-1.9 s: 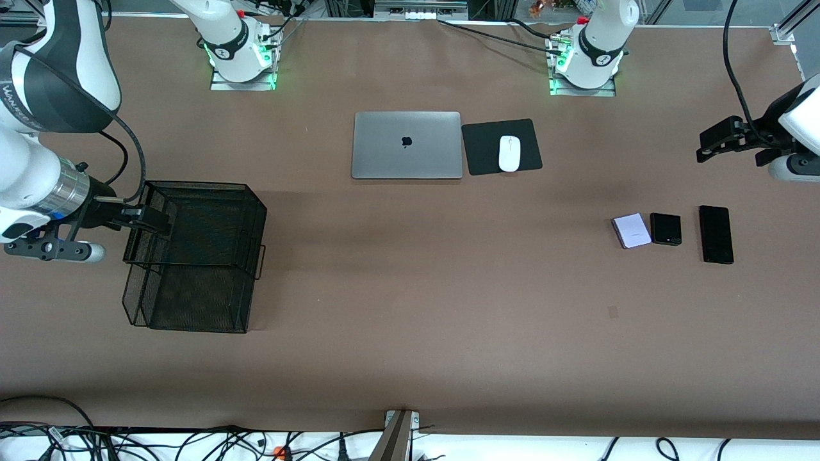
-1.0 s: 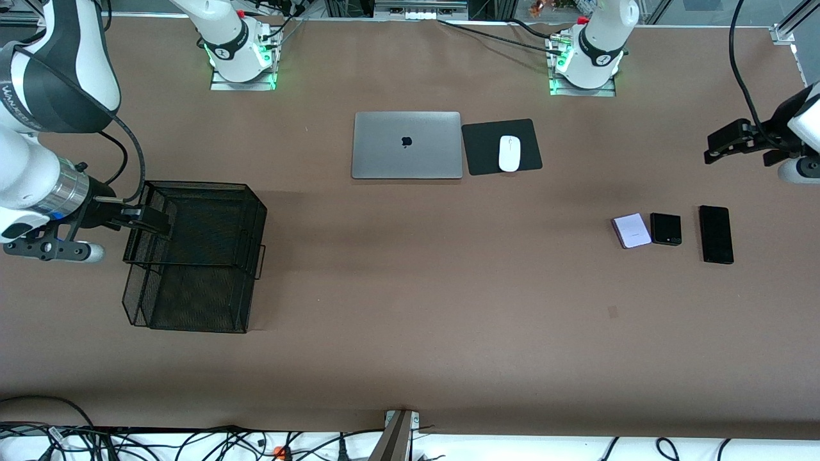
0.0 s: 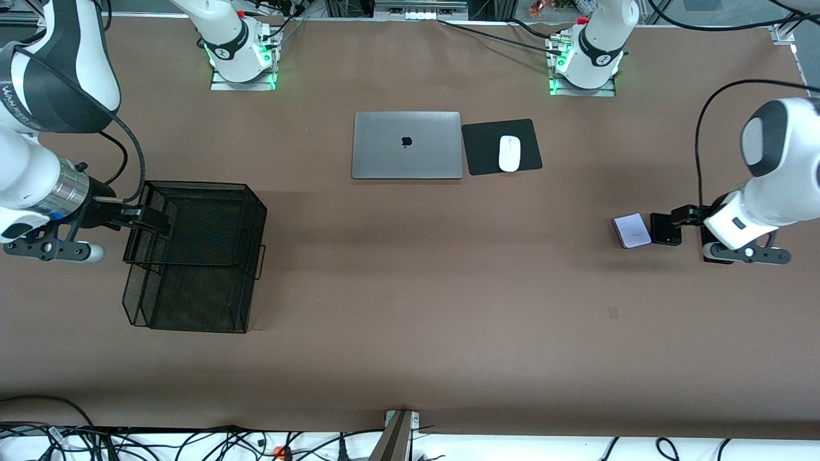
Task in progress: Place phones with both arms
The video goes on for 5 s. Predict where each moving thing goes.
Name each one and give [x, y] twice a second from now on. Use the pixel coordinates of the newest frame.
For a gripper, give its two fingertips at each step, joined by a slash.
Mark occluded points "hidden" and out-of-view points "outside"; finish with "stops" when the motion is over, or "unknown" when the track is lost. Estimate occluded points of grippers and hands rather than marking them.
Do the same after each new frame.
lavender folded phone: [632, 230] [632, 230] [632, 230] [632, 231] [632, 231] [632, 231] [613, 234] [562, 241] [512, 248] [415, 234] [409, 241]
robot's left gripper: [677, 223]/[721, 227] [644, 229]/[682, 230] [633, 230]/[667, 225] [618, 231]/[649, 225] [612, 233]/[642, 226] [615, 234]/[640, 228] [617, 235]/[643, 227] [602, 246]/[631, 239] [494, 243]/[525, 238] [417, 228]/[447, 228] [392, 232]/[420, 232]

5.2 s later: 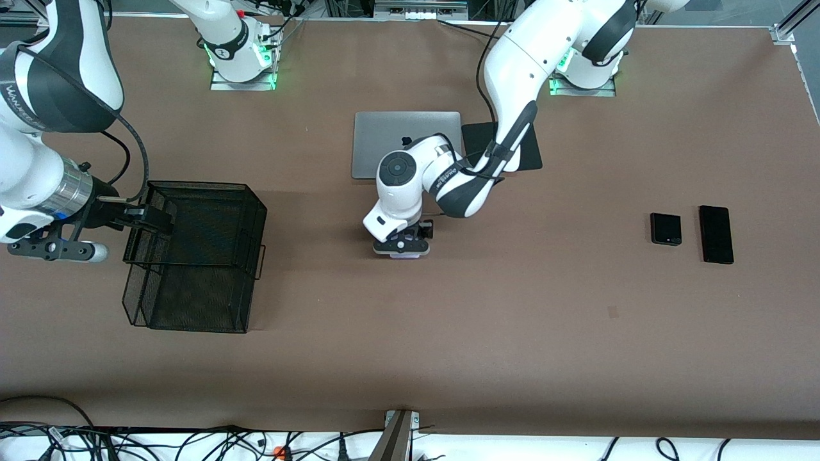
robot's left gripper: [390, 239]/[418, 240] [389, 246]/[419, 247] [400, 245]/[434, 241] [494, 233]/[534, 234] [603, 242]/[644, 253] [677, 232]/[717, 242] [668, 227]/[705, 232] [657, 220]/[691, 224] [650, 222]/[684, 226] [650, 224]/[683, 229] [647, 226]/[678, 231]
robot's right gripper: [124, 227]/[168, 231] [124, 227]/[168, 231] [124, 227]/[168, 231] [125, 227]/[169, 231] [249, 236]/[290, 235] [347, 249]/[383, 251] [380, 255]/[414, 255] [384, 261]/[417, 258] [387, 260]/[420, 256] stops

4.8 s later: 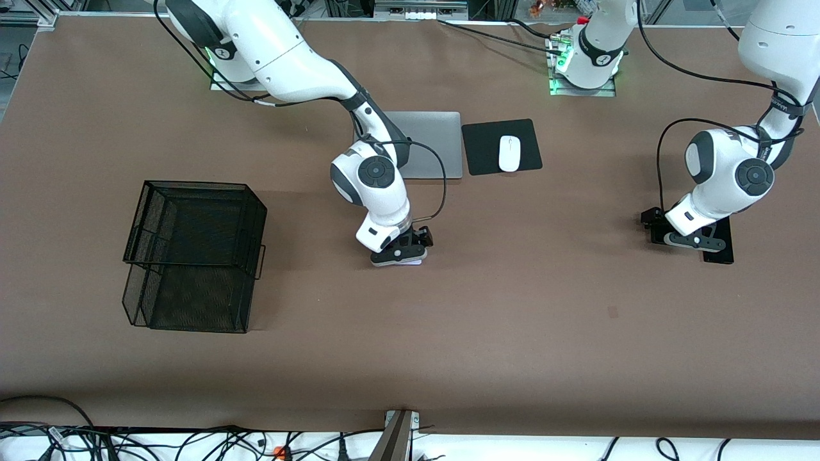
lavender folded phone: [406, 248] [405, 252] hidden [200, 241] [164, 215] [162, 222] [168, 230] stops
small black folded phone: [665, 229] [665, 229] [666, 229] [636, 249] [539, 259] hidden [415, 241] stops
robot's left gripper: [647, 226]/[680, 231] [650, 228]/[678, 232] [654, 227]/[682, 232] [626, 251]/[657, 253] [512, 258]/[541, 256] [436, 244]/[465, 243] [402, 242]/[430, 241] [396, 246]/[425, 243] [410, 253]/[444, 246] [495, 254]/[532, 253] [600, 254]/[640, 263]
robot's right gripper: [389, 258]/[421, 253] [392, 260]/[420, 254] [318, 270]/[353, 269] [165, 246]/[203, 242] [151, 221]/[184, 219] [145, 229]/[178, 229] [152, 236]/[184, 237] [141, 245]/[178, 246] [140, 245]/[179, 244] [252, 248]/[291, 245] [378, 245]/[413, 239]

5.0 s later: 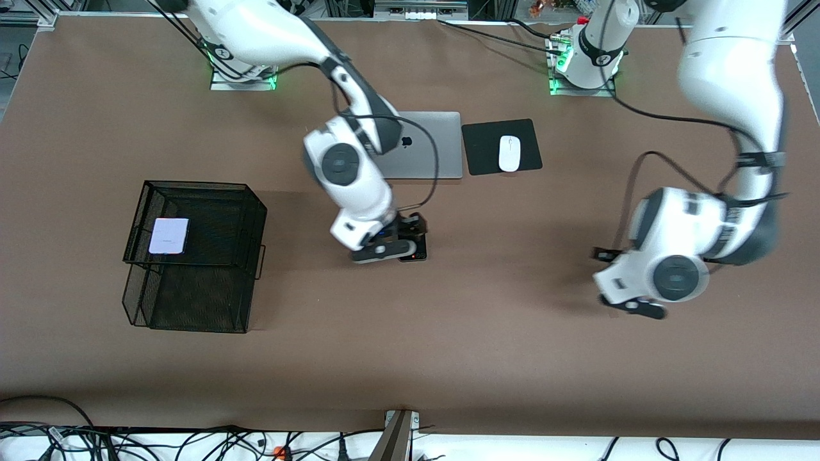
small black folded phone: [411, 245] [411, 245] [411, 245] [411, 245] [411, 245] [391, 257] [259, 260] [209, 251] [208, 236] stops
long black smartphone: hidden [716, 234] [716, 234] [716, 234] [716, 234] [716, 234] [717, 235] [717, 237] [712, 251] [629, 267] [540, 265]
robot's left gripper: [607, 254]/[647, 263] [690, 259]/[731, 270] [705, 246]/[742, 251] [704, 235]/[738, 237] [703, 233]/[737, 235] [701, 233]/[733, 235] [704, 235]/[731, 236] [703, 235]/[730, 237] [696, 251]/[724, 252] [611, 270]/[638, 270] [521, 266]/[549, 263]
robot's right gripper: [381, 244]/[416, 238] [391, 248]/[424, 239] [396, 247]/[428, 238] [397, 246]/[428, 236] [397, 246]/[427, 237] [376, 259]/[405, 253] [245, 259]/[282, 256] [183, 253]/[218, 250] [195, 233]/[227, 231] [193, 234]/[225, 233] [180, 241]/[219, 240]

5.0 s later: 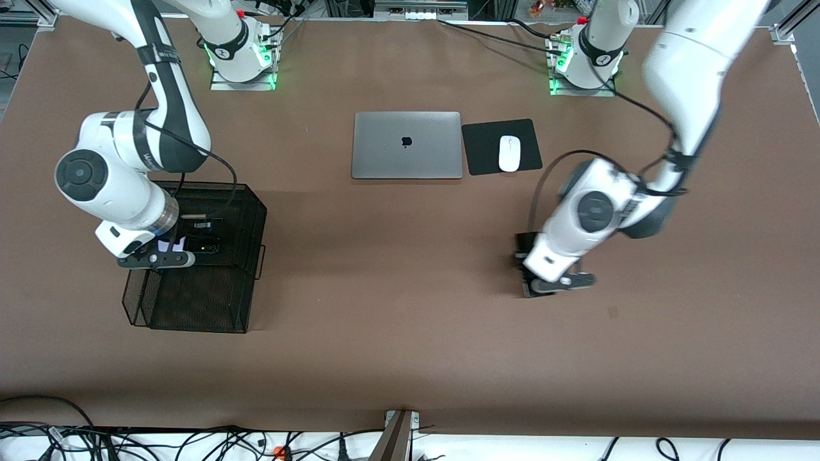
long black smartphone: [534, 265] [459, 251] [425, 248] [412, 250] [411, 252] [411, 252] [411, 252] [411, 252] [411, 252] [411, 252] [391, 261]
robot's left gripper: [515, 265]/[543, 262] [442, 251]/[469, 248] [401, 240]/[428, 240] [393, 252]/[424, 250] [409, 263]/[443, 256] [495, 263]/[533, 255] [631, 246]/[679, 241] [686, 203]/[738, 197] [718, 196]/[771, 188] [725, 185]/[780, 179] [694, 155]/[750, 156]
robot's right gripper: [179, 241]/[218, 240] [175, 242]/[216, 241] [177, 248]/[220, 247] [180, 248]/[222, 247] [195, 244]/[236, 245] [305, 237]/[345, 241] [385, 247]/[421, 249] [393, 243]/[426, 242] [392, 245]/[425, 243] [393, 248]/[425, 246] [394, 253]/[421, 251]

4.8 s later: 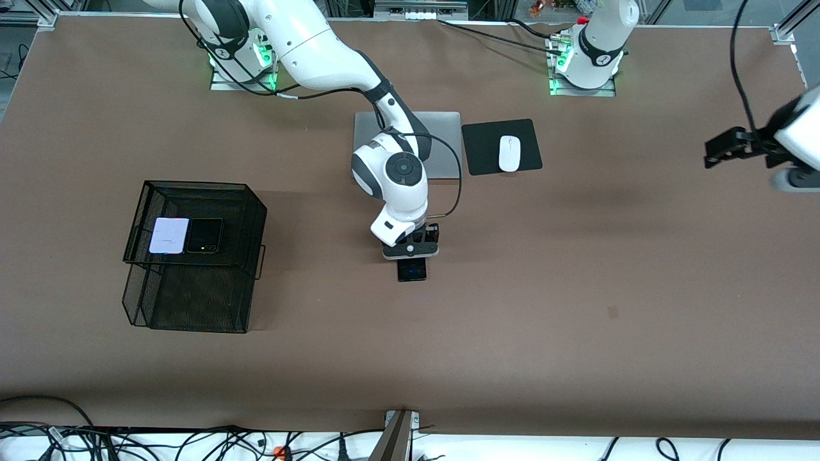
long black smartphone: [411, 252] [358, 276] [280, 299] [201, 323] [185, 326] [186, 322] [180, 321] [179, 309] [178, 299] stops
robot's left gripper: [708, 163]/[765, 162] [695, 148]/[751, 151] stops
robot's right gripper: [397, 249]/[424, 248] [349, 267]/[380, 267] [232, 301]/[268, 296] [174, 314]/[210, 310] [167, 316]/[202, 312] [171, 310]/[205, 307] [166, 312]/[199, 310] [164, 295]/[195, 294] [164, 286]/[194, 286] [160, 285]/[196, 286] [154, 290]/[192, 291]

